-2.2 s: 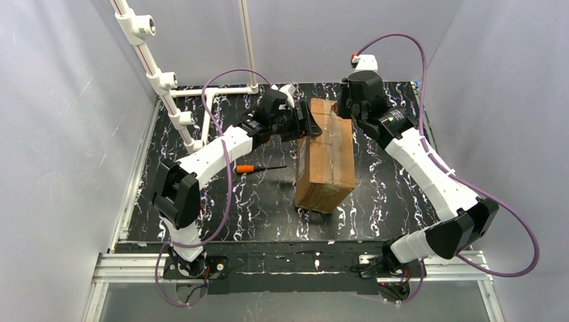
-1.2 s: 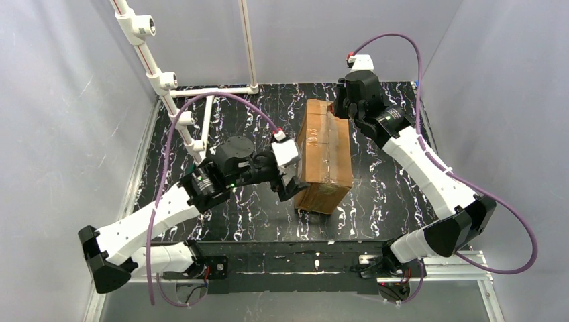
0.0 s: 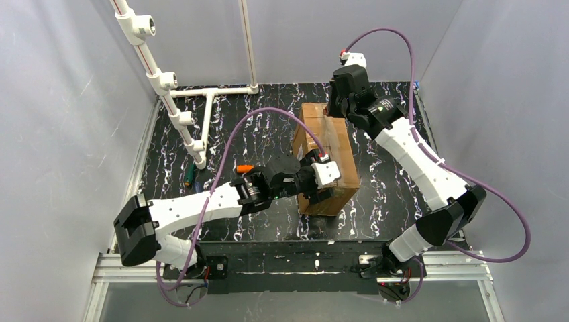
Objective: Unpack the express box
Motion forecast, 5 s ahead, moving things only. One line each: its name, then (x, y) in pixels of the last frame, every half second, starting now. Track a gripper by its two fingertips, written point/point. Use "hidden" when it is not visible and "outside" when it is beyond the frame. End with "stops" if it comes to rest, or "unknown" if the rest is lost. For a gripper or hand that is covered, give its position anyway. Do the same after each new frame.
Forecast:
red utility knife: (329, 110) (329, 110) (329, 110) (329, 111) (328, 113) (327, 115) (327, 117) (326, 119) (325, 122) (325, 125) (325, 128)
right gripper: (330, 114)/(331, 107) (330, 114)/(331, 107) (330, 114)/(331, 107) (329, 115)/(330, 108) (329, 117)/(330, 110) (328, 118)/(329, 111) (327, 120)/(328, 113) (327, 122)/(328, 115) (326, 125)/(327, 118) (326, 129)/(326, 122) (327, 132)/(327, 125)

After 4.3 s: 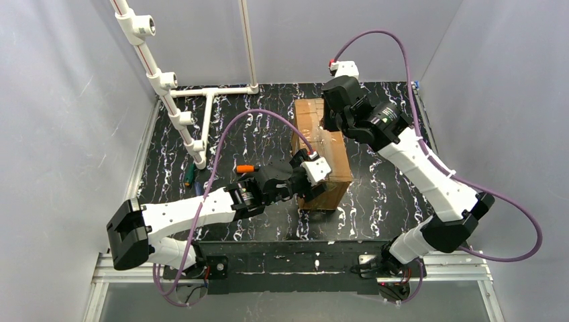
brown cardboard box: (322, 154) (321, 153) (321, 153) (321, 152) (320, 149) (319, 145) (318, 143) (317, 141) (317, 139) (321, 138) (322, 137)
red utility knife: (325, 124) (325, 127) (325, 130) (325, 133) (325, 134) (325, 134) (325, 134) (324, 134) (324, 133) (328, 133) (329, 134)
left gripper: (316, 198)/(326, 188) (317, 198)/(327, 187) (318, 197)/(329, 186) (318, 195)/(329, 185) (318, 192)/(329, 181) (317, 188)/(329, 177) (315, 184)/(326, 173) (312, 181)/(324, 170) (311, 178)/(323, 166) (316, 174)/(328, 162) (315, 176)/(326, 160)
right gripper: (325, 127)/(326, 120) (326, 130)/(327, 123) (327, 134)/(327, 126) (327, 136)/(327, 129) (327, 137)/(327, 130) (327, 138)/(327, 131) (326, 138)/(326, 131) (326, 137)/(326, 130) (325, 136)/(325, 129) (330, 136)/(330, 129) (331, 138)/(331, 131)

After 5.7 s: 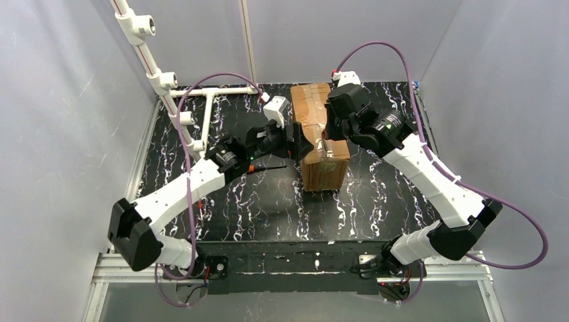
red utility knife: (327, 135) (328, 136) (329, 136) (330, 137) (329, 138) (329, 139) (331, 142) (333, 145) (334, 147) (337, 149) (338, 151)
left gripper: (313, 149)/(308, 141) (319, 142)/(314, 133) (321, 131)/(315, 121) (321, 121)/(316, 112) stops
right gripper: (329, 138)/(329, 131) (329, 138)/(329, 131) (330, 139)/(330, 132) (332, 140)/(332, 133) (331, 140)/(331, 133) (331, 142)/(331, 135) (332, 145)/(332, 138) (337, 147)/(336, 140) (339, 149)/(338, 142) (342, 152)/(341, 145) (343, 154)/(342, 147)

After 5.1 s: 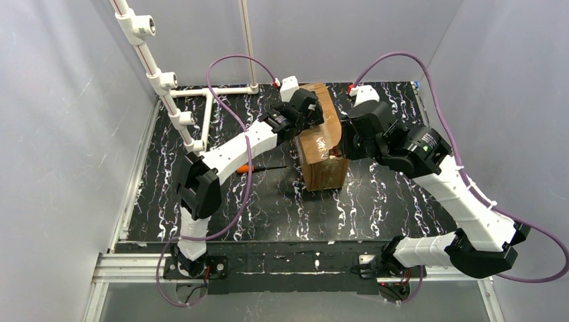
red utility knife: (338, 151) (339, 152) (340, 154) (340, 155) (342, 161) (350, 166) (361, 154) (360, 152) (358, 149) (343, 144) (340, 140)
left gripper: (323, 122)/(318, 109) (324, 122)/(319, 109) (324, 122)/(319, 109) (324, 122)/(319, 109) (323, 122)/(319, 109) (322, 121)/(317, 109) (316, 125)/(312, 113) (303, 134)/(300, 122) (291, 145)/(290, 134) (294, 173)/(291, 164) (309, 167)/(303, 159)
right gripper: (343, 154)/(342, 147) (344, 155)/(343, 148) (345, 157)/(344, 149) (345, 157)/(344, 150) (347, 163)/(345, 156) (355, 168)/(353, 162) (364, 157)/(362, 151) (362, 154)/(360, 149) (360, 150)/(356, 146) (346, 143)/(341, 140) (343, 139)/(339, 135)

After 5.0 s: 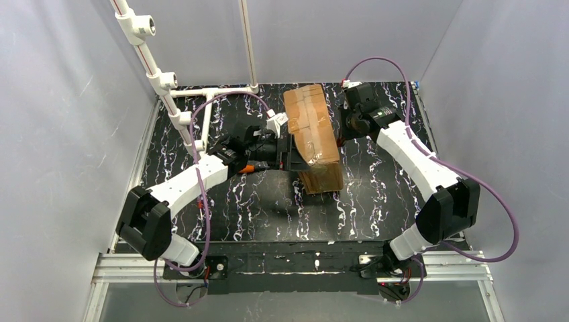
brown cardboard box: (314, 139) (293, 142) (281, 144) (285, 143) (287, 142) (284, 145) (281, 147) stops
red utility knife: (341, 141) (322, 127) (318, 127) (338, 137) (348, 146) (339, 152) (330, 158) (330, 150) (351, 134) (343, 152) (324, 164)
left gripper: (309, 167)/(303, 158) (311, 171)/(307, 162) (307, 169)/(302, 160) (305, 164)/(300, 155) (305, 158)/(300, 149) (310, 151)/(305, 141) (314, 143)/(309, 134) stops
right gripper: (344, 140)/(340, 136) (325, 129)/(322, 123) (320, 128)/(317, 122) (340, 138)/(336, 133) (350, 146)/(346, 142) (342, 151)/(339, 147) (335, 157)/(332, 152) (336, 148)/(333, 143) (360, 136)/(358, 130) (354, 151)/(351, 146) (332, 161)/(329, 156)

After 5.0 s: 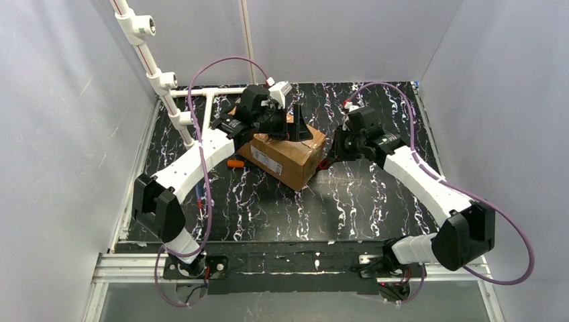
red utility knife: (325, 165) (321, 152) (331, 139) (346, 132) (354, 124) (347, 131) (341, 139) stops
orange-handled screwdriver: (250, 165) (249, 171) (249, 176) (249, 174) stops
right gripper: (333, 162)/(329, 157) (326, 147)/(323, 143) (336, 137)/(332, 133) (355, 133)/(352, 126) (367, 128)/(365, 120) (361, 133)/(359, 126) (357, 139)/(354, 133) (357, 136)/(354, 129) stops

